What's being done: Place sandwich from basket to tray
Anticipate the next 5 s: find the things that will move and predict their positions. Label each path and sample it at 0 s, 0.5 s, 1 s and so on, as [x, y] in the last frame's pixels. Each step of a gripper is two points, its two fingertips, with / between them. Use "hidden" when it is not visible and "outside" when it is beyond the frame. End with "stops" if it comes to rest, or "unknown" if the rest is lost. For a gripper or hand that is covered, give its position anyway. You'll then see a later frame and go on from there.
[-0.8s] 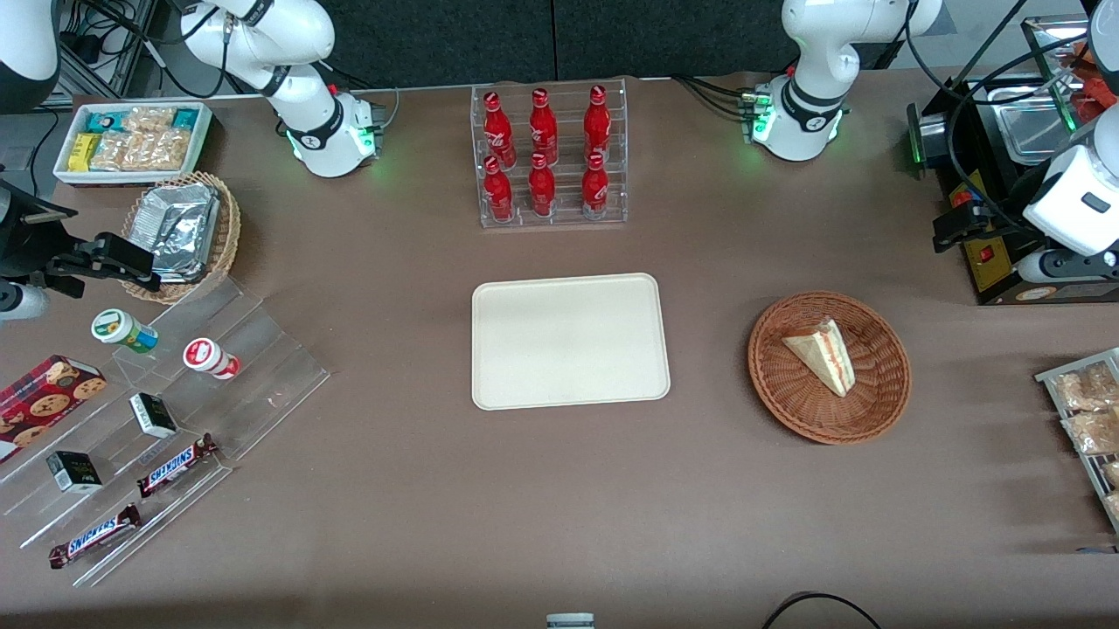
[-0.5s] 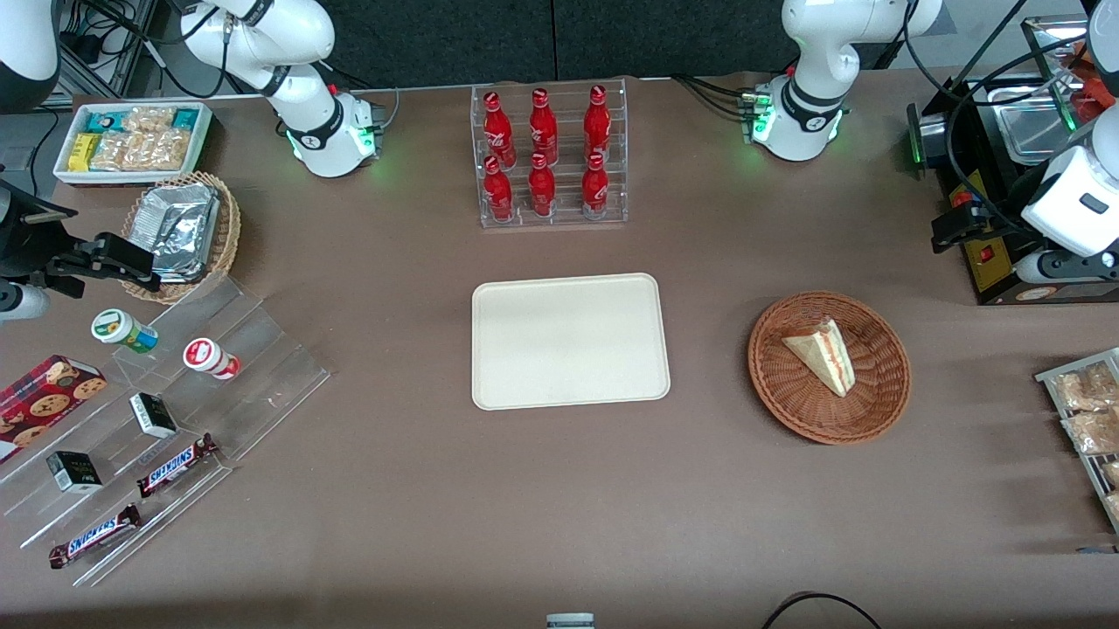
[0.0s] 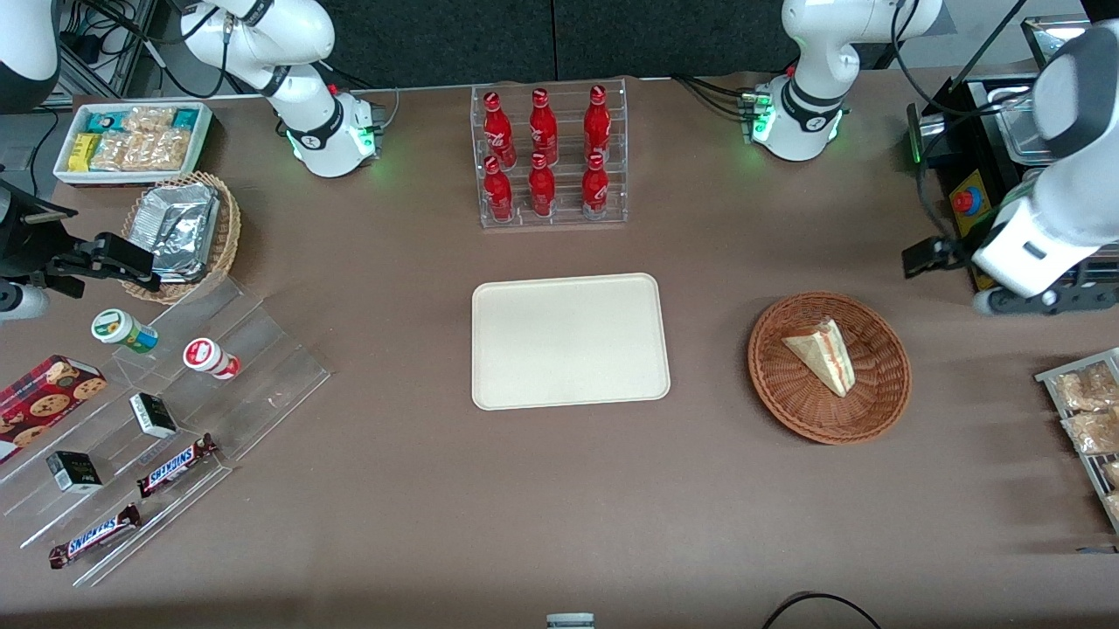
triangular sandwich: [823, 355] [823, 355] [823, 355] [823, 355] [823, 355] [823, 355] [823, 355] [813, 355] [777, 355] [705, 353] [621, 351]
gripper: [910, 271]/[976, 268] [882, 300]/[942, 293] [849, 324]/[900, 309] [828, 341]/[871, 318] [819, 354]/[857, 328] [812, 352]/[848, 325] [807, 352]/[835, 329] [819, 343]/[830, 334] [785, 339]/[792, 335] [689, 326]/[697, 323] [616, 327]/[625, 326]

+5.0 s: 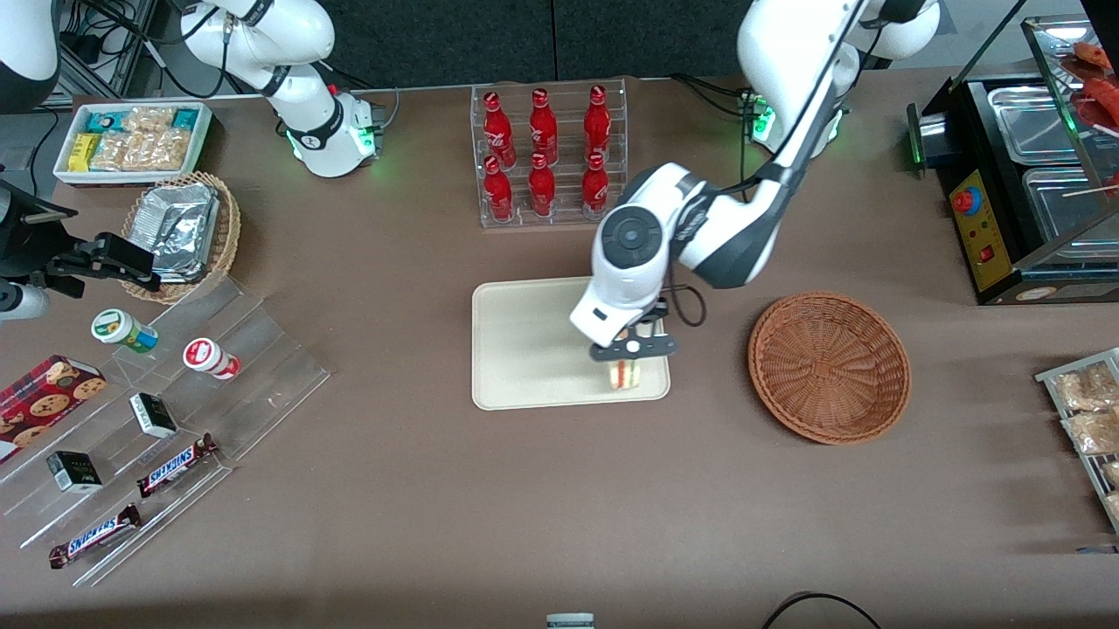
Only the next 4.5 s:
triangular sandwich: [622, 351] [603, 347] [584, 343] [564, 339] stops
gripper: [620, 327]/[629, 326] [585, 327]/[593, 327] [568, 325]/[575, 325] [561, 322]/[569, 321] [556, 322]/[575, 320] [539, 323]/[585, 319] [553, 333]/[603, 323] [628, 367]/[682, 352] [721, 359]/[778, 349] [827, 293]/[889, 295]

